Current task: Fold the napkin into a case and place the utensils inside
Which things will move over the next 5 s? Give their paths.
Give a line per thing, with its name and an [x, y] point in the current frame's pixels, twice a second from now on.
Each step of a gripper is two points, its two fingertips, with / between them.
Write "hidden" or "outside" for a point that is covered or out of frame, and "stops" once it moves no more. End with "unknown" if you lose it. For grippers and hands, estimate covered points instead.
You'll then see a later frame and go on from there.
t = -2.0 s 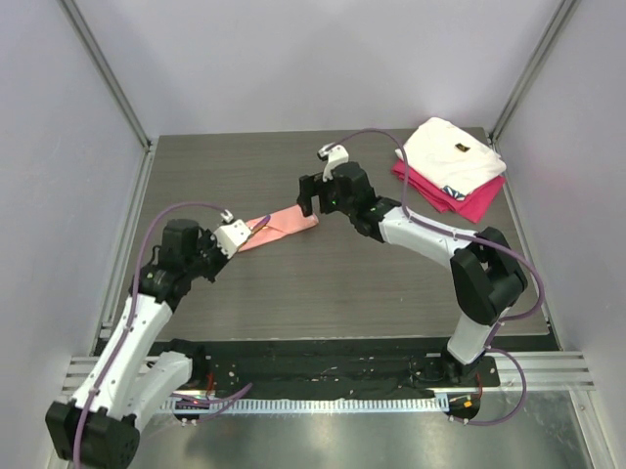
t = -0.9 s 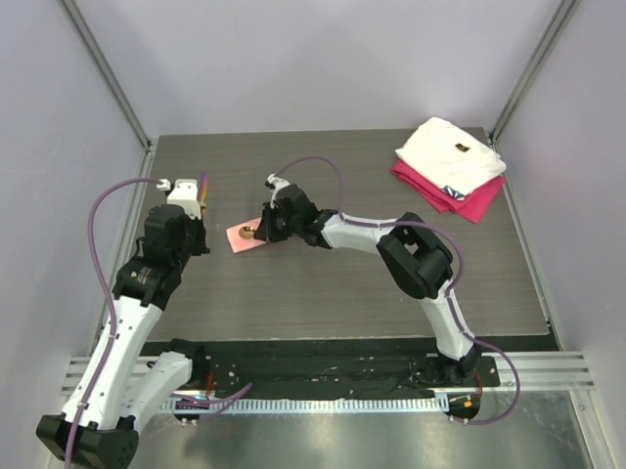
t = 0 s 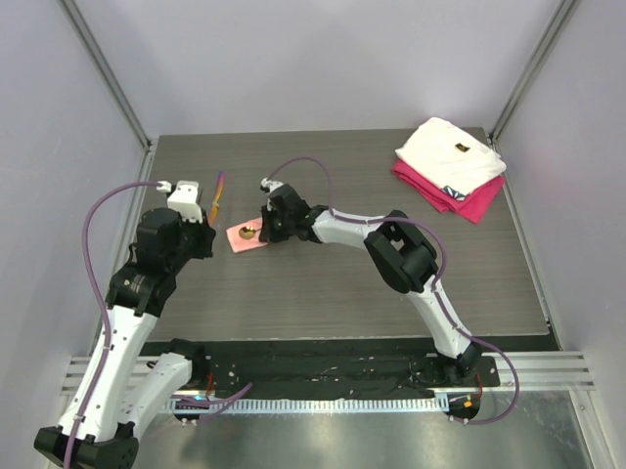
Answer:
pink folded napkin: [273, 228] [278, 232] [306, 228] stops
gold spoon: [263, 229] [272, 234] [304, 232] [305, 232] [305, 232] [305, 232] [305, 232] [305, 232] [305, 232] [305, 232] hidden
iridescent knife: [212, 209] [222, 223] [248, 229] [271, 236] [265, 231] [268, 234] [269, 234] [271, 234] [285, 242] [290, 247] [293, 251]
robot's left gripper: [209, 230]/[213, 230] [219, 241]/[223, 241] [243, 246]/[246, 246] [268, 247]/[271, 247] [264, 247]/[267, 246] [268, 249]/[271, 249] [268, 248]/[271, 248] [264, 241]/[291, 242] [260, 226]/[275, 216] [276, 222]/[283, 212] [286, 214]/[287, 214]
robot's right gripper: [262, 240]/[262, 240] [275, 245]/[275, 245] [308, 241]/[316, 238] [288, 213]/[306, 214] [281, 218]/[295, 222] [271, 219]/[282, 222] [268, 219]/[269, 220] [268, 222]/[268, 222] [285, 235]/[285, 235] [286, 237]/[286, 237] [285, 237]/[291, 238]

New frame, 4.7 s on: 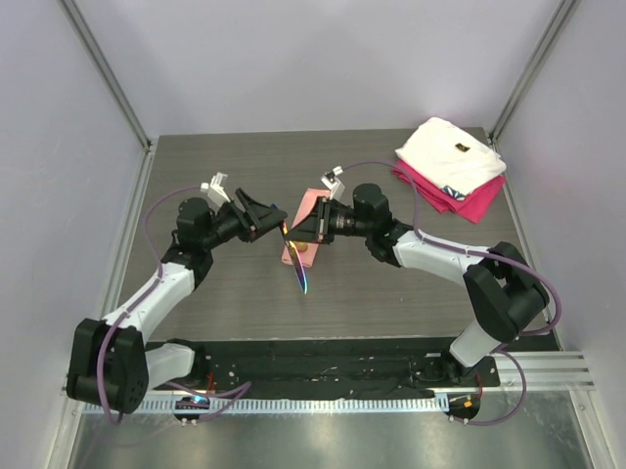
iridescent knife: [291, 248] [293, 252] [295, 254] [297, 253] [302, 253] [310, 255] [316, 259] [318, 262] [319, 262] [320, 258] [324, 257]
robot's left gripper: [278, 221]/[285, 213] [287, 215]/[288, 215] [289, 218]/[289, 218] [291, 219]/[292, 218] [293, 217]/[294, 217] [281, 217]/[298, 210] [288, 234]/[288, 234] [298, 246]/[298, 246] [297, 255]/[297, 255] [302, 258]/[302, 258] [312, 262]/[312, 262]
robot's right gripper: [286, 237]/[286, 237] [284, 241]/[294, 241] [292, 256]/[307, 253] [295, 257]/[304, 254] [296, 257]/[303, 255] [306, 265]/[312, 265] [315, 267]/[321, 268] [316, 263]/[322, 264] [318, 268]/[325, 268] [319, 265]/[326, 265] [322, 265]/[329, 265]

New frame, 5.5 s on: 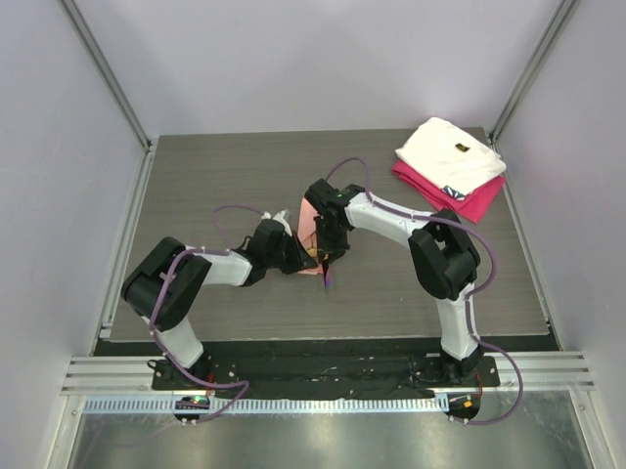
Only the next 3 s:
iridescent knife: [325, 255] [324, 243] [323, 237] stops
robot's right gripper: [322, 261]/[329, 261] [321, 252]/[327, 252] [321, 245]/[327, 246] [321, 240]/[327, 241] [321, 239]/[327, 240] [320, 239]/[328, 240] [317, 235]/[331, 237]

